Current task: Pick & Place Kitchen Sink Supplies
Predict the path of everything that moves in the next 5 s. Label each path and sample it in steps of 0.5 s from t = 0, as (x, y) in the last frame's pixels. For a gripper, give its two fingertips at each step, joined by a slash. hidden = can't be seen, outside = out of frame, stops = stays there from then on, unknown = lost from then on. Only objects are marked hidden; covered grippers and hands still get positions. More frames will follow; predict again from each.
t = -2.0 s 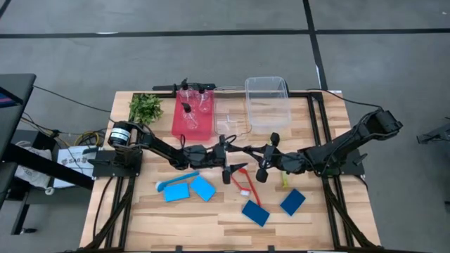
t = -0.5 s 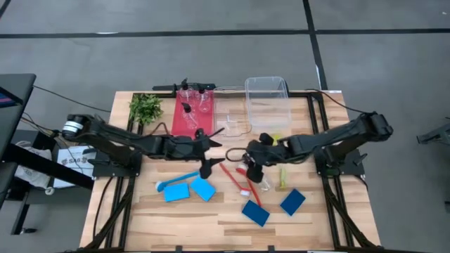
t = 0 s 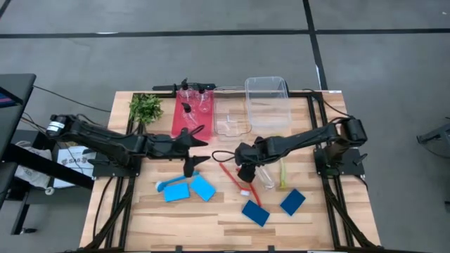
clear soap dispenser bottle with black pump: (264, 173) (267, 171) (268, 171) (268, 171) (271, 171) (272, 170) (268, 168) (265, 166) (266, 160) (267, 154) (260, 158)
yellow-green dish brush: (281, 161) (281, 161) (281, 161) (282, 161) (284, 160) (287, 160) (290, 160) stops
left gripper: (209, 144)/(211, 157) (207, 143)/(210, 157) (207, 143)/(210, 157) (207, 143)/(210, 157) (207, 143)/(210, 157) (207, 143)/(210, 157) (208, 143)/(210, 157) (208, 143)/(210, 157) (208, 143)/(210, 156) (212, 144)/(214, 157) (223, 147)/(223, 161)
right gripper: (256, 155)/(250, 167) (264, 156)/(256, 168) (267, 158)/(258, 169) (268, 159)/(259, 169) (267, 161)/(261, 168) (266, 161)/(261, 168) (263, 160)/(258, 167) (260, 159)/(255, 167) (260, 152)/(256, 161) (261, 146)/(257, 155) (254, 150)/(250, 159)

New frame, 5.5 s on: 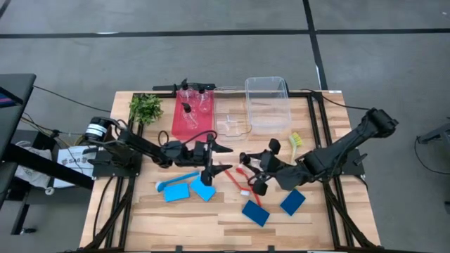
clear soap dispenser bottle with black pump: (252, 162) (249, 164) (248, 163) (246, 163) (245, 163) (245, 162) (245, 162) (245, 162) (246, 161) (246, 157) (233, 143)
left gripper: (233, 150)/(233, 166) (241, 150)/(240, 166) (242, 150)/(242, 166) (244, 149)/(243, 165) (245, 149)/(244, 163) (245, 150)/(244, 161) (245, 150)/(244, 161) (245, 150)/(244, 161) (245, 148)/(245, 159) (245, 142)/(245, 153) (230, 129)/(233, 139)
right gripper: (246, 155)/(243, 164) (244, 156)/(242, 166) (243, 155)/(241, 165) (241, 154)/(240, 164) (240, 153)/(239, 163) (240, 153)/(239, 162) (240, 152)/(238, 163) (242, 151)/(240, 164) (251, 149)/(248, 163) (264, 150)/(261, 164) (271, 147)/(268, 160)

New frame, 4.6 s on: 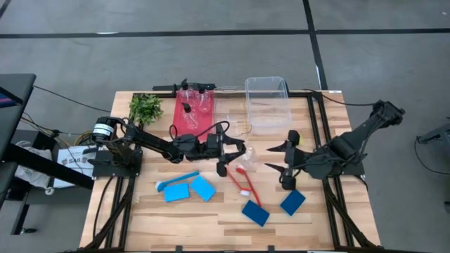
clear soap dispenser bottle with black pump: (246, 157) (230, 139) (216, 127) (205, 124) (199, 122) (200, 122) (201, 123) stops
left gripper: (245, 141)/(245, 152) (227, 125)/(230, 136) (212, 114)/(218, 124) (202, 109)/(209, 117) (198, 106)/(205, 113) (198, 108)/(206, 115) (199, 109)/(207, 116) stops
right gripper: (266, 150)/(264, 164) (272, 147)/(268, 159) stops

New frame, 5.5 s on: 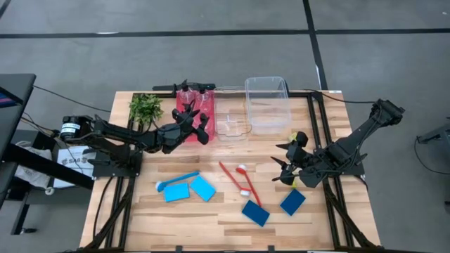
left gripper: (200, 110)/(210, 117) (200, 111)/(209, 119) (200, 112)/(209, 122) (204, 136)/(209, 149) (204, 157)/(204, 171) (202, 170)/(198, 184) stops
right gripper: (275, 145)/(271, 157) (275, 145)/(271, 157) (275, 145)/(271, 157) (274, 146)/(270, 157) (269, 149)/(264, 161) (272, 152)/(267, 164) (288, 151)/(282, 166) (295, 153)/(285, 166) (297, 153)/(287, 164) (296, 154)/(288, 163) (294, 156)/(289, 160)

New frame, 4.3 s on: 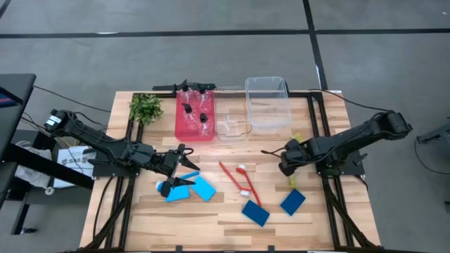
yellow-green dish brush: (294, 160) (291, 155) (290, 155) (290, 161) (281, 162) (264, 123) (260, 92) (256, 91) (264, 96) (264, 103) (263, 103)
right gripper: (297, 154)/(287, 164) (295, 155)/(289, 161) (293, 156)/(290, 159) (293, 161)/(290, 164) (283, 162)/(280, 165) (267, 126)/(264, 128) (263, 94)/(260, 97) (259, 93)/(256, 95) (267, 96)/(263, 99) (271, 95)/(262, 105) (273, 95)/(264, 106)

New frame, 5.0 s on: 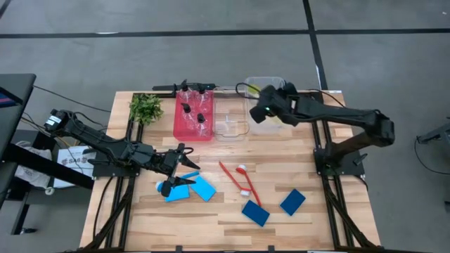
red brush with round head: (250, 185) (250, 185) (250, 185) (250, 185) (250, 184) (251, 180) (254, 174) (274, 110) (274, 92) (268, 103) (266, 108)
right gripper: (273, 95)/(264, 106) (276, 107)/(266, 119) (265, 139)/(257, 153) (257, 170)/(248, 183) (253, 179)/(247, 187) (253, 179)/(250, 182) (257, 173)/(255, 176) (276, 110)/(273, 113) (276, 92)/(273, 95) (279, 90)/(270, 99) (279, 91)/(269, 103)

